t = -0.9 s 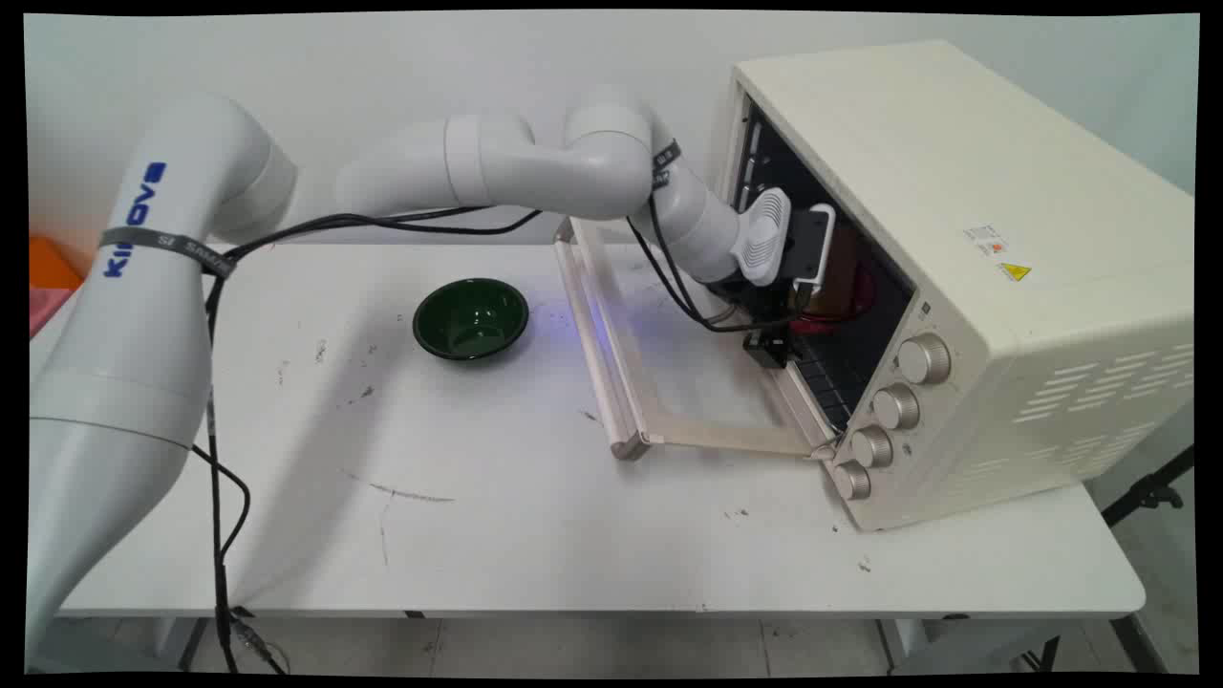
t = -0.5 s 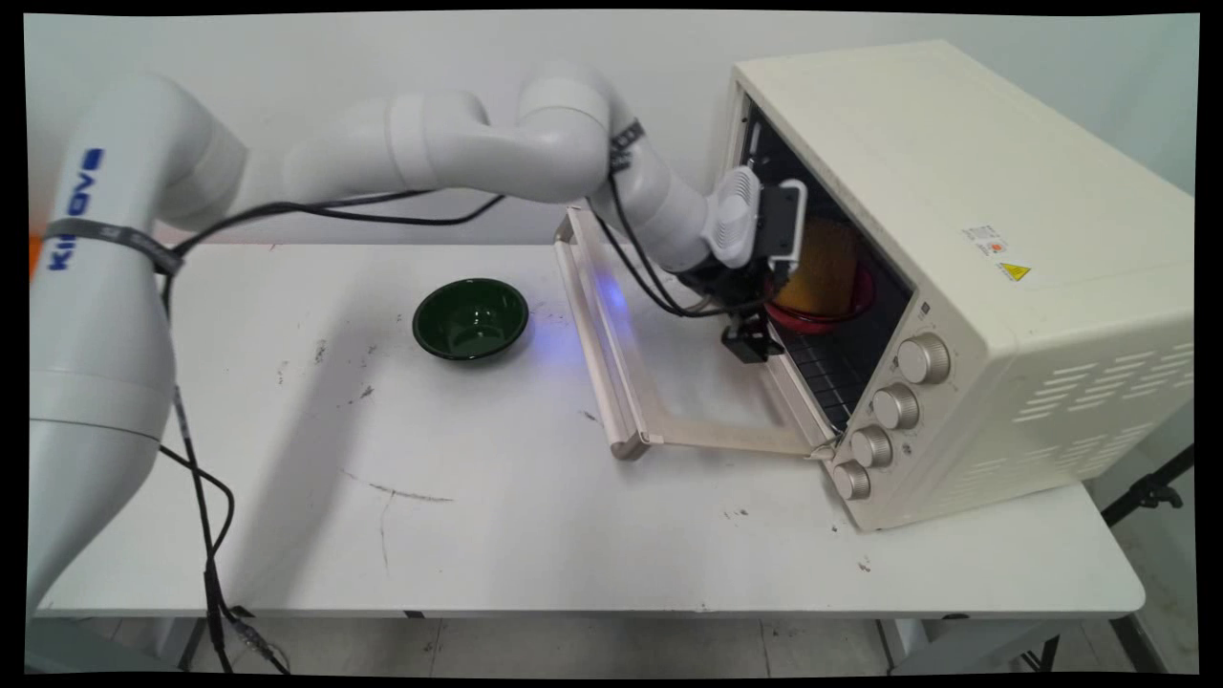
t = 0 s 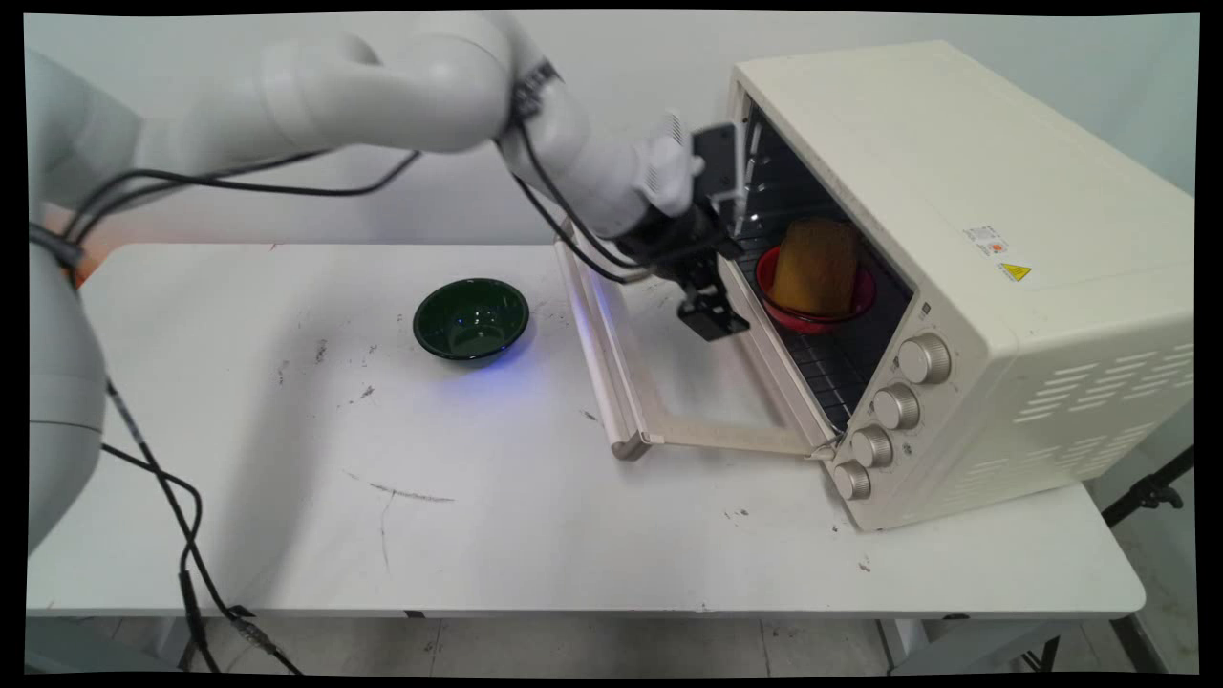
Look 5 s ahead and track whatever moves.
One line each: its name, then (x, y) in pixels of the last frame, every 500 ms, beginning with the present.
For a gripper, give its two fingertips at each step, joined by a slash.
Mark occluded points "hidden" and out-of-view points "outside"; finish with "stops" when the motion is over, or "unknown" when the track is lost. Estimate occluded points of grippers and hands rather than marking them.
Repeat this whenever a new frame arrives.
robot gripper: (745, 325)/(736, 256) (681, 269)/(664, 199) (592, 218)/(573, 151) (495, 194)/(482, 130) (445, 187)/(434, 124) (473, 244)/(459, 180) (501, 300)/(483, 235) (534, 344)/(518, 285) (567, 371)/(551, 317) (589, 370)/(583, 355) (617, 332)/(613, 318)

